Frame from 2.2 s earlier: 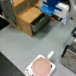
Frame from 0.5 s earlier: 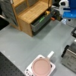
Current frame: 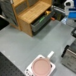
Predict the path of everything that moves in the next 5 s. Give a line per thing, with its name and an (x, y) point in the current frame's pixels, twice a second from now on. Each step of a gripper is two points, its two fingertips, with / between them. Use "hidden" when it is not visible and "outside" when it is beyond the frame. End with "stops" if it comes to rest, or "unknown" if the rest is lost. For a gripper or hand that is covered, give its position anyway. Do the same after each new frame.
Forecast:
black-framed glass oven door: (75, 37) (75, 37) (75, 37) (74, 37) (71, 36) (69, 36) (66, 36) (64, 37) stops
gripper: outside outside outside outside (74, 28)/outside (65, 27)/(75, 25) (59, 29)/(67, 27) (56, 26)/(65, 25) (58, 26)/(67, 23) (64, 29)/(73, 26) (66, 31)/(75, 26)

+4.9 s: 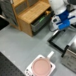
gripper: (65, 30)/(75, 26) (70, 32)/outside (71, 32)/outside (73, 33)/outside (75, 36)/outside (75, 37)/outside outside outside outside outside outside

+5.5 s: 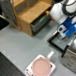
silver oven tray: (75, 42) (74, 41) (73, 40) (72, 40) (72, 40) stops
gripper: outside (75, 32)/(75, 32) (74, 31)/(74, 31) (72, 30)/(72, 30) (71, 31)/(74, 30) (69, 33)/(75, 28) (67, 33)/(75, 27) (64, 30)/(73, 26) (66, 29)/outside (65, 29)/(75, 27) (64, 31)/(74, 31)

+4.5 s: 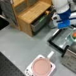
teal bowl: (75, 35) (75, 35) (75, 35) (75, 35) (75, 35) (75, 35) (74, 35) (74, 35) (74, 34) (73, 34) (71, 34)
orange toy carrot: (75, 35) (75, 35) (75, 35) (75, 35) (75, 35) (75, 35) (74, 35) (74, 34) (74, 34) (72, 33) (70, 33)
gripper: (65, 29)/(75, 27) (64, 31)/(74, 31) (64, 33)/(74, 33) (64, 33)/(75, 33) (64, 33)/(74, 34) (67, 33)/(71, 34) (68, 34)/(69, 34) (68, 34)/(69, 34) (69, 32)/(69, 32) (67, 32)/(68, 32) (65, 31)/(65, 31)

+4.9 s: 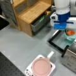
teal bowl: (72, 34) (69, 33) (63, 34) (56, 36) (49, 37) (39, 41) (31, 45) (27, 49) (25, 51) (23, 53) (22, 53)
orange toy carrot: (70, 33) (67, 32) (60, 33) (53, 35) (48, 36) (39, 40) (32, 45) (28, 48) (27, 50) (25, 52) (25, 52)
gripper: (65, 31)/(65, 31) (62, 30)/(62, 30) (55, 30)/(55, 30) (48, 32)/(49, 32) (42, 32)/(42, 32) (33, 36)/(33, 36) (25, 41)/(25, 41) (20, 44)/(20, 44) (18, 47)/(18, 47) (18, 48)/(18, 48) (16, 47)/(20, 49)

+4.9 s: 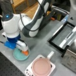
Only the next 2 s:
gripper: (16, 47)/(19, 49) (14, 46)/(21, 50) (13, 42)/(21, 47) (18, 38)/(26, 43) (29, 33)/(37, 38)

